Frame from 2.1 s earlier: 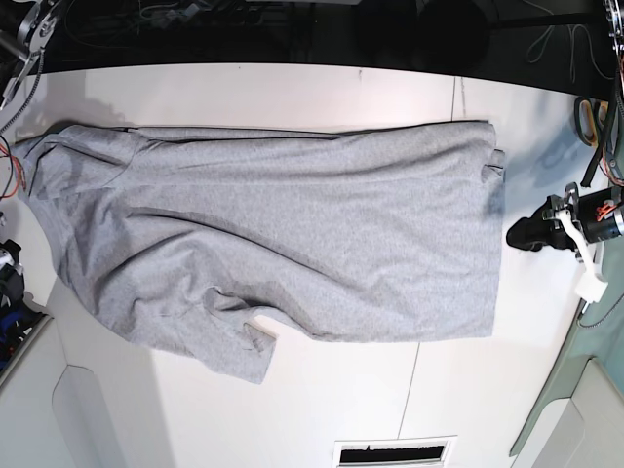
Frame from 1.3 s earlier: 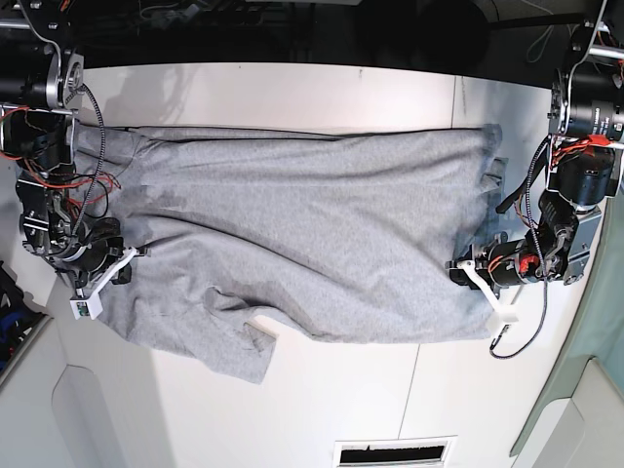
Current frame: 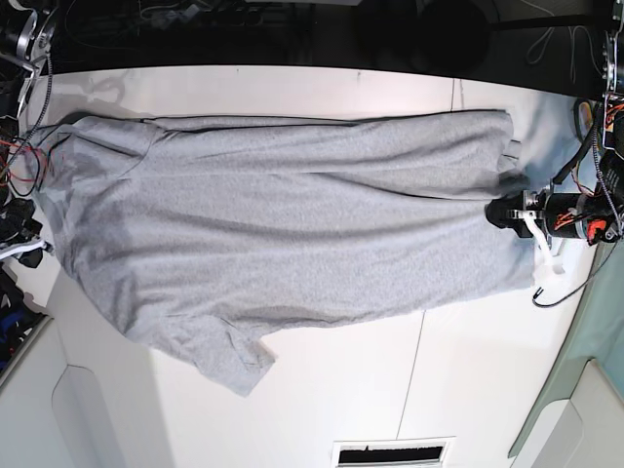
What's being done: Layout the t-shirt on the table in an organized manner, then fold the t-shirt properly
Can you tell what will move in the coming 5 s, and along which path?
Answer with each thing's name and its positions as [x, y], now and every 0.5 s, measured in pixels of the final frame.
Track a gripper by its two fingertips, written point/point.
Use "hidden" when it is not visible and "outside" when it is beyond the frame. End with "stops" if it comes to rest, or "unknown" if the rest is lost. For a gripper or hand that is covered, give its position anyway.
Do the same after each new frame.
robot's left gripper: [493, 211]/[486, 211] [487, 221]/[480, 220] [488, 221]/[477, 220] [487, 227]/[474, 226] [489, 222]/[476, 220] [489, 223]/[476, 220] [497, 259]/[483, 257] [507, 269]/[484, 264] [537, 275]/[512, 272] [543, 259]/[519, 264] [504, 260]/[498, 261]
robot's right gripper: [45, 263]/[45, 262] [15, 230]/[15, 230] [11, 242]/[4, 235] [45, 318]/[29, 311] [145, 344]/[124, 337] [176, 330]/[154, 324] [89, 327]/[68, 320] [104, 290]/[84, 284] [122, 295]/[102, 290] stops

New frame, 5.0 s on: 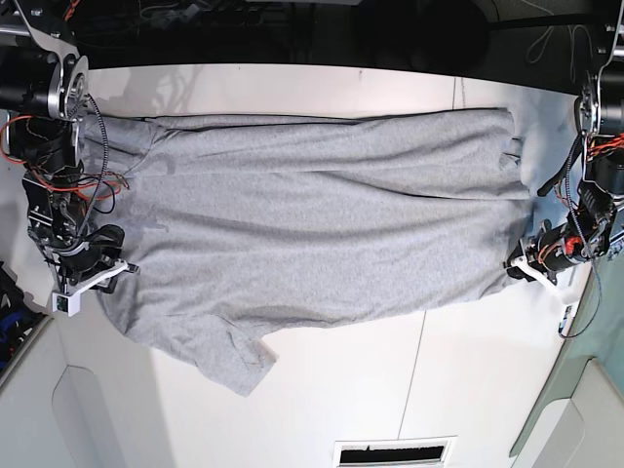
grey t-shirt: [275, 222] [275, 220] [262, 200] [259, 196] [259, 195] [259, 195] [259, 192] [260, 181] [264, 171] [266, 165] [267, 164]
robot's left gripper: [504, 260]/[498, 261] [491, 261]/[489, 261] [509, 221]/[508, 220] [509, 217]/[508, 217] [507, 201]/[506, 201] [506, 201]/[505, 201] [507, 202]/[505, 202] [514, 199]/[513, 199] [516, 191]/[515, 190] [531, 188]/[530, 187] [530, 183]/[529, 183]
robot's right gripper: [120, 294]/[105, 290] [90, 314]/[90, 314] [51, 255]/[51, 255] [60, 262]/[37, 252] [114, 355]/[87, 347] [146, 290]/[119, 288] [135, 292]/[134, 292] [84, 268]/[83, 268] [88, 205]/[86, 205] [113, 176]/[111, 176] [112, 256]/[87, 251]

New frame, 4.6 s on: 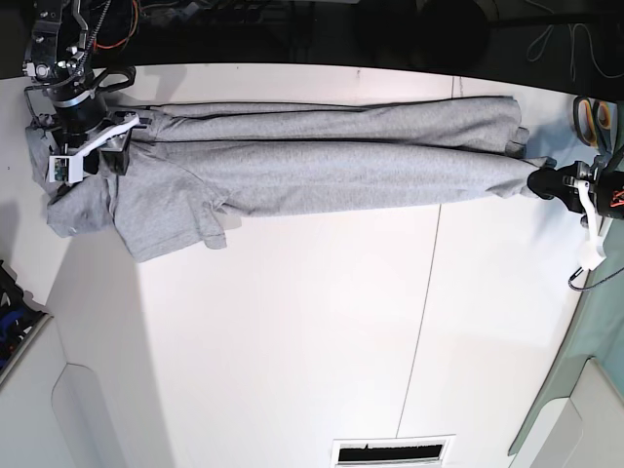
robot's left gripper: [530, 182]/[529, 181] [530, 183]/[529, 182] [530, 180]/[529, 180] [530, 178]/[529, 178] [543, 160]/[542, 160] [544, 143]/[535, 139] [554, 148]/[542, 145] [535, 144]/[517, 139] [542, 151]/[522, 145] [549, 181]/[530, 173] [561, 171]/[540, 166]
robot's right gripper: [128, 175]/[107, 175] [115, 266]/[91, 260] [160, 253]/[149, 251] [145, 271]/[145, 271] [100, 196]/[99, 196] [106, 215]/[88, 213] [109, 218]/[109, 218] [139, 196]/[139, 196] [142, 178]/[142, 178] stops

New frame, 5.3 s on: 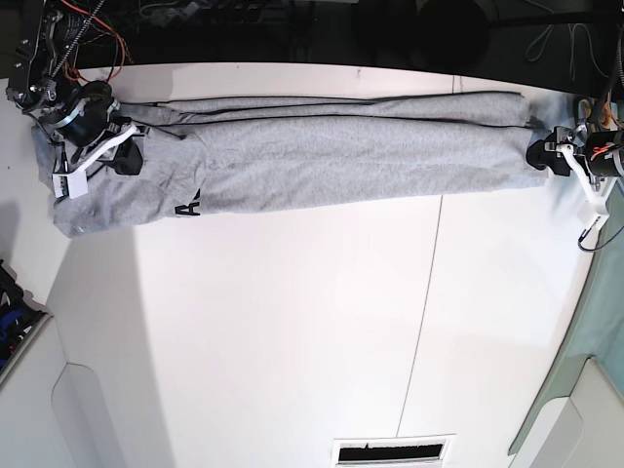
grey t-shirt: [276, 157] [273, 157] [267, 155] [281, 167] [257, 165] [230, 163] [215, 166] stops
robot's left gripper: [546, 165]/[525, 160] [526, 150]/[507, 147] [501, 139]/[493, 139] [529, 180]/[527, 180] [471, 179]/[469, 177] [334, 166]/[331, 163] [279, 193]/[273, 188] [244, 186]/[226, 173] [246, 189]/[230, 177] [244, 200]/[227, 186] [283, 218]/[267, 204]
robot's right gripper: [141, 176]/[141, 176] [141, 176]/[141, 176] [141, 176]/[141, 176] [141, 177]/[141, 177] [141, 177]/[141, 177] [140, 175]/[140, 175] [140, 176]/[140, 176] [111, 202]/[89, 202] [38, 222]/[19, 216] [68, 206]/[47, 198] [85, 195]/[65, 187]

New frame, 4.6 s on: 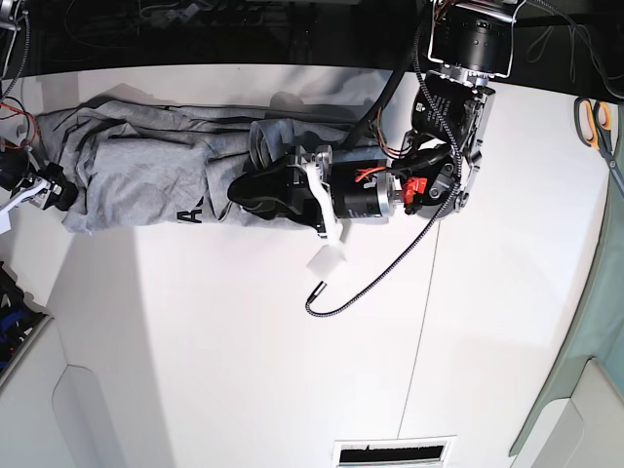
grey t-shirt: [215, 165] [215, 165] [215, 165] [220, 168] [221, 174] [225, 186] [254, 185] [272, 174] [278, 164] stops
robot's left gripper: [246, 201]/[229, 188] [295, 216]/[279, 202] [304, 216]/[287, 202] [305, 217]/[288, 203] [370, 237]/[352, 228] [376, 153]/[359, 144] [359, 141]/[341, 134] [359, 139]/[341, 132] [358, 142]/[341, 135] [370, 151]/[353, 146] [396, 190]/[389, 185]
robot's right gripper: [77, 206]/[56, 197] [78, 190]/[58, 182] [72, 196]/[54, 188] [106, 195]/[88, 186] [93, 190]/[91, 190] [86, 248]/[84, 248] [164, 246]/[162, 247] [303, 186]/[301, 187] [386, 165]/[361, 187] [256, 236]/[256, 236] [203, 255]/[203, 255]

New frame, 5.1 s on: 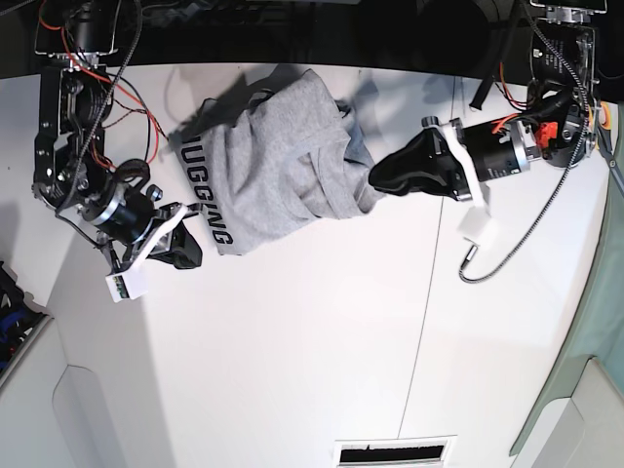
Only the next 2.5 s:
grey t-shirt: [278, 164] [282, 162] [289, 169] [299, 184] [306, 183] [308, 183]
robot's left gripper: [382, 184]/[374, 178] [294, 132]/[287, 127] [333, 156]/[325, 151] [351, 220]/[343, 216] [347, 231]/[339, 227] [397, 95]/[390, 87]
robot's right gripper: [203, 262]/[203, 262] [235, 279]/[235, 279] [239, 245]/[239, 245] [254, 183]/[254, 183] [216, 186]/[215, 186] [175, 102]/[175, 102]

